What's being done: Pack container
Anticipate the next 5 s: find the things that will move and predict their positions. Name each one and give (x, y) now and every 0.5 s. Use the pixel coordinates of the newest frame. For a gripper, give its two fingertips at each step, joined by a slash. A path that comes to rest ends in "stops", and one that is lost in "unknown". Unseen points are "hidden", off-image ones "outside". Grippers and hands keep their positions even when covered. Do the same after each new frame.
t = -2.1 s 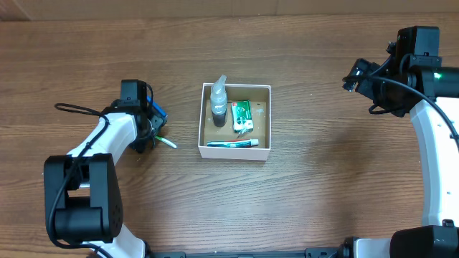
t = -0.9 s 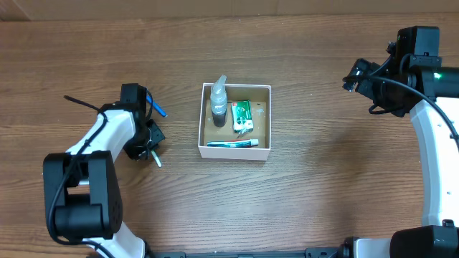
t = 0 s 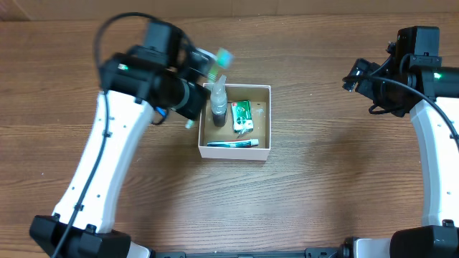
green and white toothbrush: (207, 90) (235, 120) (237, 122) (236, 133) stops
robot's left gripper: (202, 103)/(203, 104) (224, 127)/(224, 127) (223, 111)/(231, 137) (224, 108)/(238, 141) (174, 74)/(210, 86) (117, 81)/(154, 70) (134, 102)/(164, 86) (140, 110)/(168, 95) (141, 114)/(168, 99) (150, 107)/(156, 104) (155, 113)/(157, 112)

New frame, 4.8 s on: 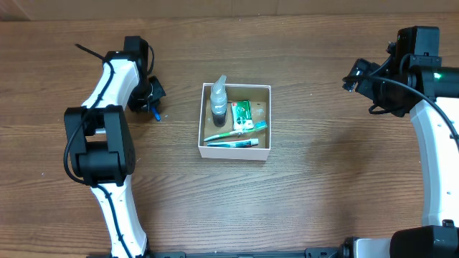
blue razor: (149, 102) (149, 100) (215, 86) (234, 142) (239, 143) stops
robot's left gripper: (152, 108)/(154, 107) (151, 102)/(154, 101) (212, 89)/(215, 91) (227, 118)/(230, 125) (228, 119)/(230, 125) (172, 90)/(208, 112) (122, 141)/(170, 156) (88, 218)/(141, 229) (100, 199)/(149, 202) (105, 144)/(147, 140) (106, 140)/(144, 140)

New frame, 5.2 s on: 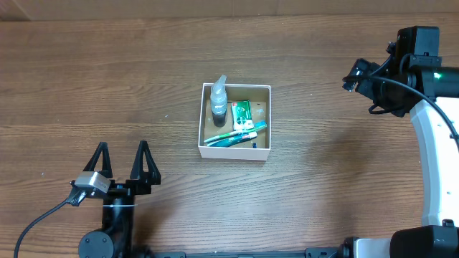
robot's left gripper: (106, 142)/(143, 140) (121, 150)/(154, 146) (122, 154)/(156, 149) stops
robot's right gripper: (346, 81)/(381, 98) (347, 81)/(382, 98) (347, 81)/(382, 98) (346, 81)/(381, 98) (347, 81)/(382, 98) (346, 81)/(381, 98) (349, 80)/(384, 97) (376, 108)/(422, 119) (360, 131)/(402, 129) (354, 133)/(393, 127) (343, 137)/(379, 134)

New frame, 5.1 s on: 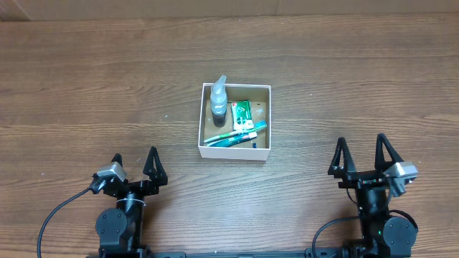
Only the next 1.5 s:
robot's right gripper: (340, 138)/(378, 135) (333, 143)/(371, 142) stops

